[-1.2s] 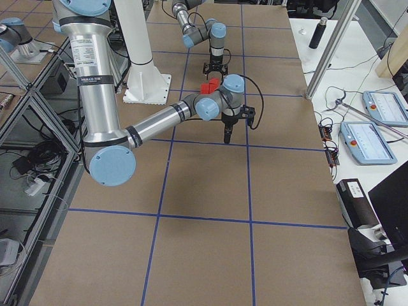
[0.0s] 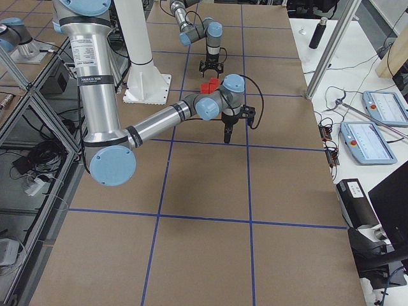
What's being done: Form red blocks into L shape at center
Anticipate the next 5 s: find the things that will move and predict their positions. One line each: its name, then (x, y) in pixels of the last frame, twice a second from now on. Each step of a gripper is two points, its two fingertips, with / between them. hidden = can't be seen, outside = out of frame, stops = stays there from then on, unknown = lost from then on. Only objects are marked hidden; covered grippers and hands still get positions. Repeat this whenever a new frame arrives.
robot's left gripper: (203, 77)/(216, 78) (200, 77)/(214, 79) (199, 78)/(212, 79) (198, 78)/(211, 80) (197, 70)/(210, 72) (203, 56)/(215, 60) (216, 35)/(224, 40) (228, 11)/(229, 17) (232, 4)/(231, 10) stops
robot's right gripper: (229, 128)/(227, 142) (229, 128)/(226, 142) (228, 128)/(226, 142) (229, 127)/(227, 142) (229, 127)/(227, 141) (229, 127)/(227, 142) (233, 130)/(231, 145) (242, 147)/(242, 165) (245, 160)/(246, 178) (247, 167)/(248, 185) (248, 170)/(249, 189)

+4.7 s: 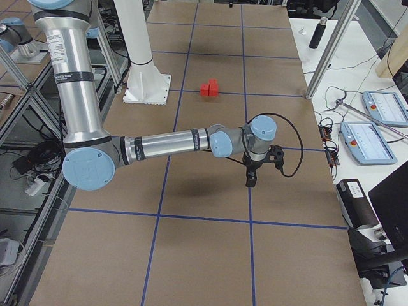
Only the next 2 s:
robot's right gripper: (247, 169)/(249, 188) (247, 171)/(248, 190) (247, 172)/(248, 192) (247, 173)/(248, 193) (246, 176)/(247, 196)

